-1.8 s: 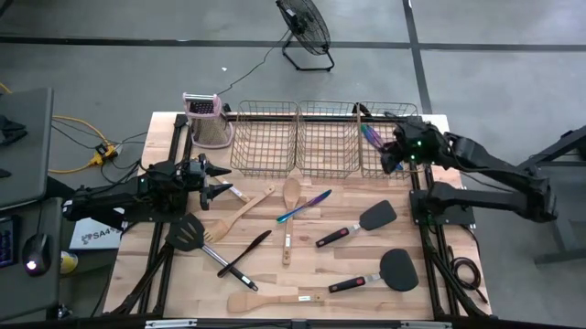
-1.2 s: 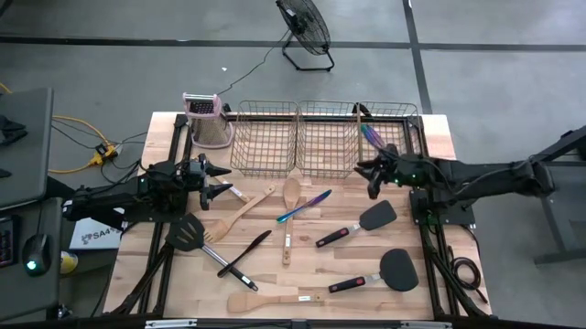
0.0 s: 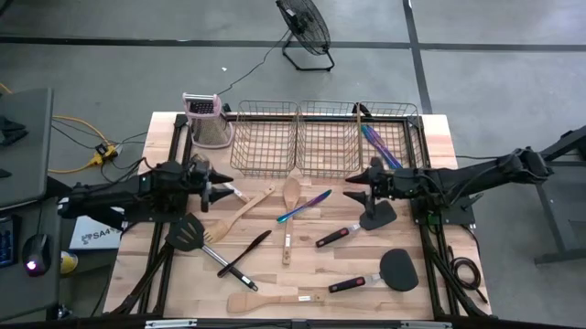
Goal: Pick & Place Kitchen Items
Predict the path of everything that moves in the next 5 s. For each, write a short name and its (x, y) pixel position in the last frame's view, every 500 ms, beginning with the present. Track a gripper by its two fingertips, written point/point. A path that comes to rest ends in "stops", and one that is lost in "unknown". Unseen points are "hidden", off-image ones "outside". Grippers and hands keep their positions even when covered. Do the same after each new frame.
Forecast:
black knife: (245, 253) (245, 253) (245, 253) (245, 253) (245, 253) (245, 253) (245, 253) (241, 250) (238, 247) (241, 249) (271, 237)
robot's left gripper: (234, 181)/(234, 191) (228, 190)/(232, 199) (230, 206)/(235, 215) (225, 232)/(230, 243) (231, 237)/(238, 249) (236, 246)/(243, 257) (234, 250)/(243, 261) (232, 252)/(239, 260) (232, 254)/(234, 255) (236, 253)/(237, 255) (267, 242)/(268, 244)

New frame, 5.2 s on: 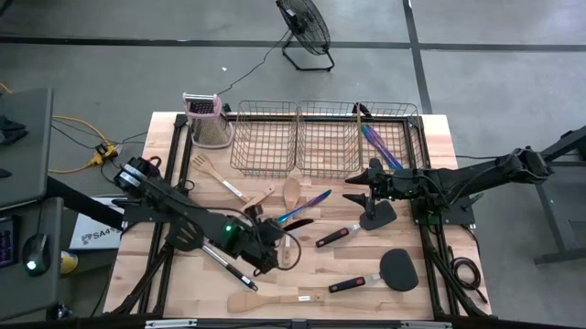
black knife: (284, 231) (314, 200) (319, 191) (325, 183) (329, 176) (330, 177) (331, 177) (333, 177) (334, 171) (344, 159) (366, 140)
robot's left gripper: (279, 230)/(279, 232) (312, 196)/(313, 199) (334, 179)/(334, 181) (340, 177)/(340, 179) (341, 177)/(341, 179) (341, 177)/(341, 179) (341, 178)/(341, 180) (340, 174)/(339, 184) (331, 169)/(331, 179) (302, 165)/(303, 174) (278, 181)/(279, 189)
robot's right gripper: (343, 195)/(345, 182) (342, 194)/(344, 182) (342, 196)/(344, 183) (335, 191)/(337, 177) (322, 188)/(325, 174) (320, 182)/(321, 176) (321, 181)/(321, 177) (321, 178)/(322, 175) (322, 175)/(322, 175) (332, 165)/(332, 165) (363, 145)/(363, 145)

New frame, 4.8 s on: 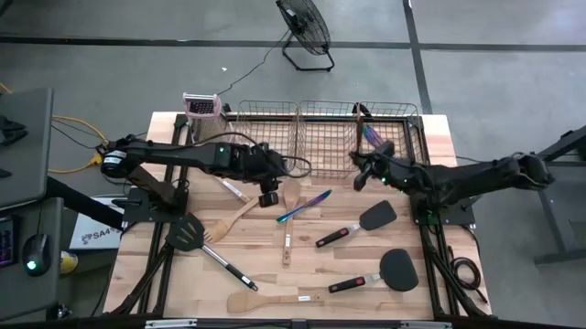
black knife: (358, 147) (379, 129) (382, 132) (381, 139) (379, 146) stops
robot's left gripper: (280, 174)/(281, 182) (276, 193)/(277, 201) (269, 198)/(270, 206) stops
robot's right gripper: (350, 153)/(350, 153) (374, 143)/(374, 143) (384, 145)/(384, 145) (387, 152)/(387, 152) (390, 156)/(390, 156) (389, 156)/(390, 156) (390, 156)/(390, 156) (388, 157)/(390, 156) (386, 158)/(392, 155) (384, 147)/(391, 144) (384, 135)/(390, 132)

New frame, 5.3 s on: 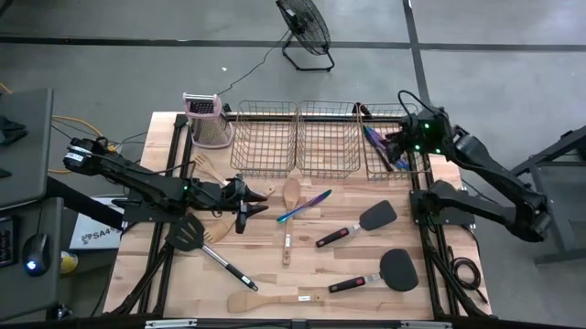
robot's left gripper: (268, 200)/(269, 207) (268, 200)/(269, 207) (266, 196)/(267, 204) (263, 194)/(264, 201) (254, 196)/(254, 203) stops
robot's right gripper: (379, 141)/(384, 137) (363, 156)/(364, 149) (329, 183)/(329, 174) (309, 202)/(308, 191) (308, 213)/(305, 201) (303, 213)/(300, 202) (301, 211)/(298, 200) (301, 212)/(299, 201) (302, 213)/(300, 202) (303, 212)/(302, 206) (303, 210)/(303, 207)

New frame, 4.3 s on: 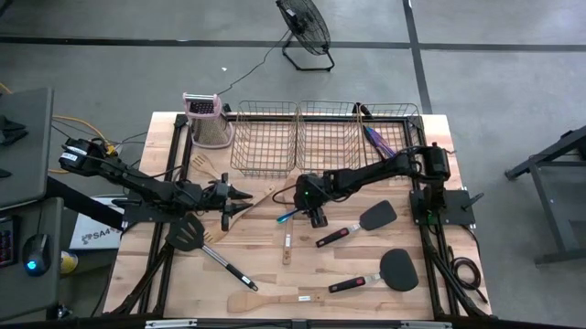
iridescent knife: (305, 206) (305, 207) (306, 208) (306, 209) (307, 201) (310, 186) (328, 161) (364, 137) (379, 130) (382, 136) (384, 143)
robot's right gripper: (303, 213)/(301, 205) (303, 211)/(302, 207) (303, 210)/(303, 208) (303, 209)/(302, 208) (302, 203)/(302, 202) (303, 190)/(303, 188) (324, 157)/(325, 155) (362, 131)/(363, 130) (381, 127)/(382, 126) (387, 136)/(389, 135) (383, 140)/(385, 139)

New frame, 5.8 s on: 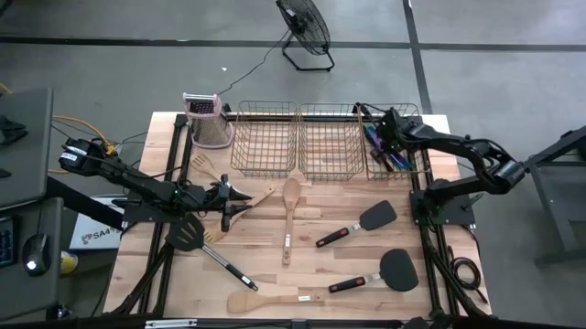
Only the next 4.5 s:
robot's right gripper: (385, 144)/(386, 143) (383, 147)/(384, 145) (381, 147)/(383, 146) (380, 145)/(382, 143) (381, 144)/(383, 142) (381, 144)/(383, 142) (379, 144)/(383, 141) (380, 138)/(385, 135) (379, 135)/(383, 133) (374, 136)/(378, 133)

